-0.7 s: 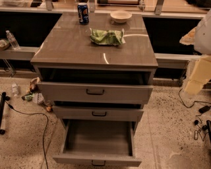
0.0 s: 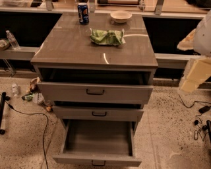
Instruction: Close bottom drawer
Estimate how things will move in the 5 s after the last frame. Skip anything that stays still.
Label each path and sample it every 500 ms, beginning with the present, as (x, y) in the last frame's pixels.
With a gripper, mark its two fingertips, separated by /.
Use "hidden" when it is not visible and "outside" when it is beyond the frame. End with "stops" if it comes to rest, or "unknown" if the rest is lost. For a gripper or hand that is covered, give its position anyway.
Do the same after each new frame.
robot gripper with yellow fingers: (178, 47)/(182, 92) (165, 78)/(167, 96) (154, 98)/(155, 105) (147, 108)/(147, 113) (135, 125)/(136, 130) (120, 145)/(120, 150) (112, 148)/(112, 152) (110, 149)/(111, 153) (115, 149)/(116, 152) (122, 147)/(122, 150) (124, 148)/(125, 151)

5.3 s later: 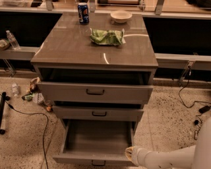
gray drawer with black handle: (98, 143) (98, 143) (98, 143) (98, 143) (98, 141) (99, 138) (99, 135) (99, 132) (99, 129) (99, 127) (100, 125)
robot gripper with yellow fingers: (126, 150)/(126, 153) (127, 156)/(127, 159) (127, 160)/(126, 163) (126, 163)/(125, 166) (124, 160)/(123, 163) (122, 155)/(121, 157) (120, 150)/(119, 152) (118, 144)/(117, 147) (116, 139)/(115, 142) (114, 133)/(113, 136) (114, 130)/(113, 132)

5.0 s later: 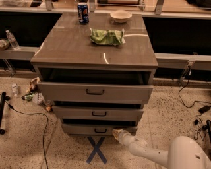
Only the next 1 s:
robot gripper with yellow fingers: (114, 130)/(113, 132) (117, 133)/(116, 136) (121, 138)/(120, 141)

